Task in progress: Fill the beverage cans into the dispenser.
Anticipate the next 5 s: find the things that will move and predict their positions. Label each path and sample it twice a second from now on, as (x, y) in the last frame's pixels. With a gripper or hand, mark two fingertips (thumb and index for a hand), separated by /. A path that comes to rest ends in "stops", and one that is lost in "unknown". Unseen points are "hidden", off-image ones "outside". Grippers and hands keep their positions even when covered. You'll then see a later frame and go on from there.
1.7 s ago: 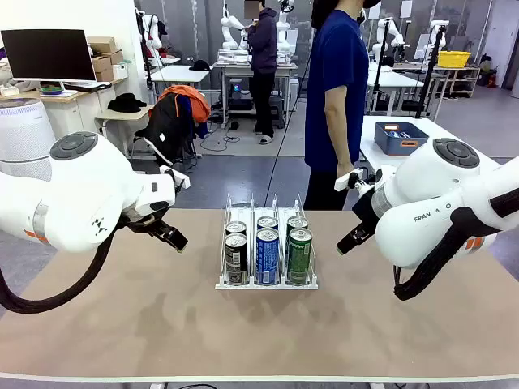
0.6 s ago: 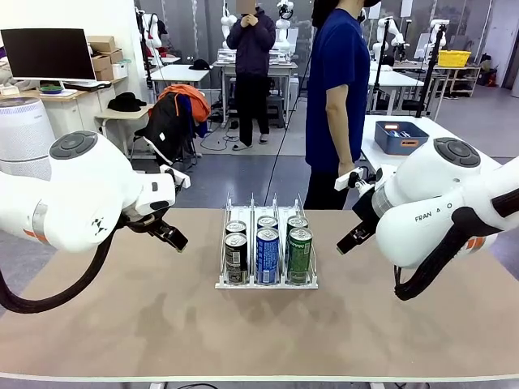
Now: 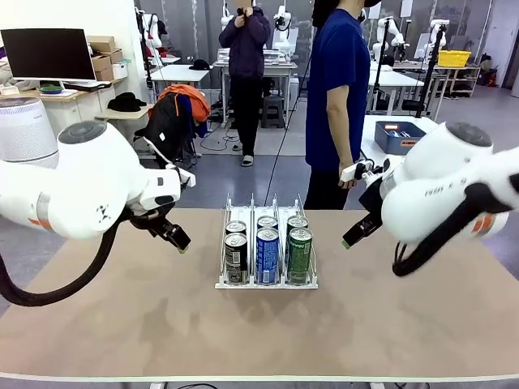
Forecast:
robot's left gripper: (183, 251)/(158, 234) (168, 232)/(151, 217) (153, 206)/(144, 195) (148, 194)/(144, 186) (118, 116)/(125, 116) (105, 83)/(106, 79) (108, 94)/(109, 90) (107, 89)/(107, 84) (107, 89)/(107, 84) (107, 89)/(107, 84) (100, 81)/(102, 77)
robot's right gripper: (370, 230)/(346, 246) (374, 218)/(354, 226) (384, 201)/(370, 204) (387, 192)/(376, 190) (394, 119)/(387, 113) (404, 70)/(394, 67) (408, 61)/(397, 63) (417, 46)/(408, 48) (422, 38)/(413, 41) (427, 38)/(418, 39) (426, 40)/(416, 40)

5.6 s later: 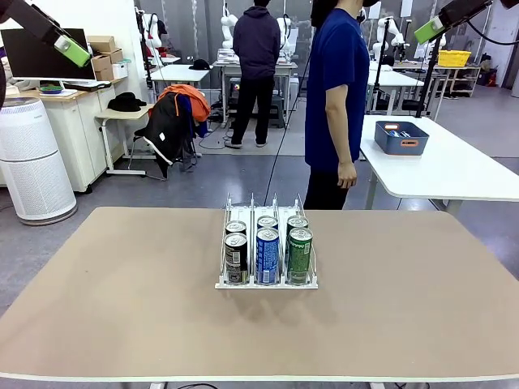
blue-gray plastic bin: (401, 138) (401, 138) (401, 138) (400, 137) (400, 133) (400, 130) (387, 129) (366, 130) (339, 132) (298, 133) (277, 139)
hand on the left: (355, 182)/(350, 187) (356, 183)/(351, 188) (356, 184)/(351, 188) (364, 176)/(359, 181) (384, 156)/(378, 162) (403, 135)/(397, 143) (388, 126)/(382, 134) (351, 123)/(344, 133) (307, 121)/(302, 131) (258, 117)/(251, 128) (233, 124)/(226, 131)
hand on the right: outside outside outside outside outside (387, 114)/(392, 113) (383, 115)/(388, 113) (376, 116)/(383, 114) (364, 119)/(373, 116) (336, 121)/(347, 124) (319, 128)/(332, 131)

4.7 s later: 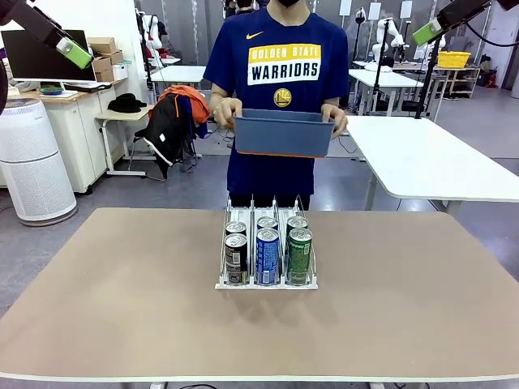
blue-gray plastic bin: (283, 133) (273, 143) (274, 145) (278, 149) (281, 148) (272, 136) (263, 135) (258, 140) (260, 142) stops
green Chilsung soda can: hidden (272, 140) (273, 143) (284, 142) (294, 120) (335, 63) (368, 85) (367, 105) stops
hand on the left: (239, 116)/(232, 126) (229, 130)/(221, 135) (230, 130)/(221, 135) (235, 135)/(226, 140) (238, 136)/(229, 140) (229, 124)/(220, 130) (218, 122)/(210, 129) (213, 128)/(205, 134) (215, 129)/(206, 135) stops
hand on the right: (325, 121)/(337, 126) (315, 132)/(328, 134) (303, 106)/(318, 116) (294, 122)/(302, 133) (288, 115)/(294, 129) (327, 64)/(336, 76) (356, 82)/(379, 98) (357, 97)/(379, 116) stops

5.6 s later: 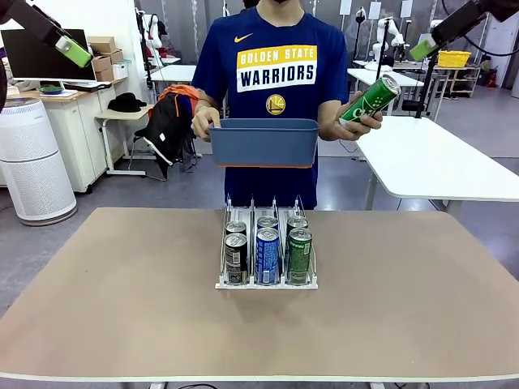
hand on the right: (359, 93)/(381, 115) (361, 95)/(383, 117) (363, 95)/(385, 118) (364, 94)/(387, 115) (365, 93)/(389, 113) (367, 92)/(391, 113) (366, 93)/(391, 113) (365, 95)/(389, 117) (365, 96)/(389, 117) (364, 95)/(389, 117) (364, 90)/(398, 122)
robot's right gripper: (424, 56)/(413, 59) (418, 76)/(406, 81) (409, 86)/(397, 92) (399, 92)/(388, 98) (393, 92)/(382, 97) (388, 95)/(380, 98) (384, 97)/(379, 99) stops

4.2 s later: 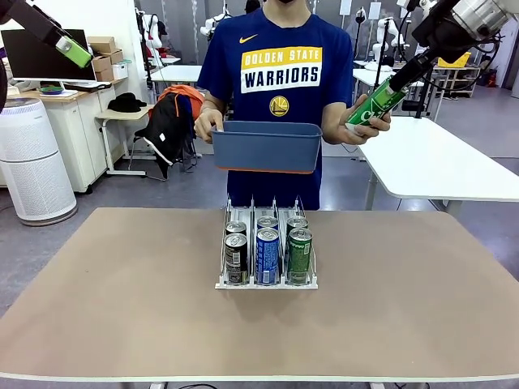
blue-gray plastic bin: (266, 147) (265, 147) (262, 145) (258, 146) (264, 142) (272, 137) (275, 134) (276, 133) stops
green Chilsung soda can: (375, 106) (375, 106) (375, 108) (375, 108) (375, 108) (375, 108) (374, 109) (374, 141) (375, 179) (373, 199) (368, 219)
hand on the left: (221, 131)/(212, 137) (219, 130)/(211, 136) (216, 130)/(207, 136) (211, 132)/(203, 138) (216, 129)/(208, 136) (227, 123)/(218, 130) (230, 120)/(222, 127) (231, 120)/(223, 127) stops
hand on the right: (365, 96)/(389, 117) (364, 95)/(389, 117) (364, 86)/(403, 125) (366, 88)/(406, 128) (331, 111)/(345, 128) (319, 115)/(328, 123) (319, 112)/(331, 120) stops
robot's right gripper: (386, 99)/(379, 101) (386, 99)/(379, 102) (385, 100)/(378, 103) (385, 100)/(378, 103) (385, 100)/(378, 103) (385, 100)/(378, 103) (385, 101)/(378, 103) (385, 115)/(372, 118) (388, 167)/(372, 173) (381, 205)/(368, 211) (379, 204)/(366, 211)

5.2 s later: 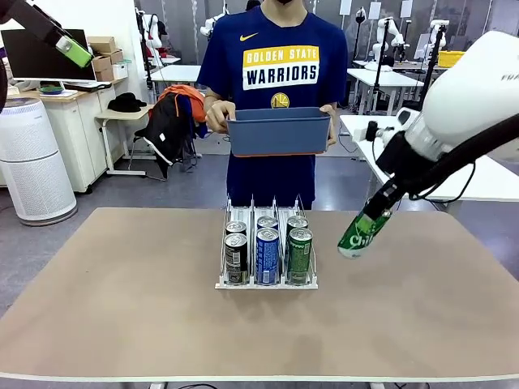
green Chilsung soda can: (364, 230) (348, 252) (328, 255) (327, 256) (322, 263) (313, 256) (305, 248) (301, 243) (300, 255) stops
green soda can: (299, 256) (299, 256) (299, 256) (299, 256) (299, 256) (297, 254) (293, 245) stops
green soda can: (296, 242) (296, 242) (296, 242) (296, 242) (296, 242) (296, 240) (295, 233) stops
robot's right gripper: (373, 219)/(362, 228) (356, 240)/(343, 251) (338, 245)/(322, 256) (337, 246)/(320, 257) (331, 252)/(315, 263) (322, 246)/(306, 256) (314, 239)/(298, 248) (310, 233)/(294, 241) (307, 242)/(291, 250) (309, 245)/(294, 254) (309, 246)/(294, 255)

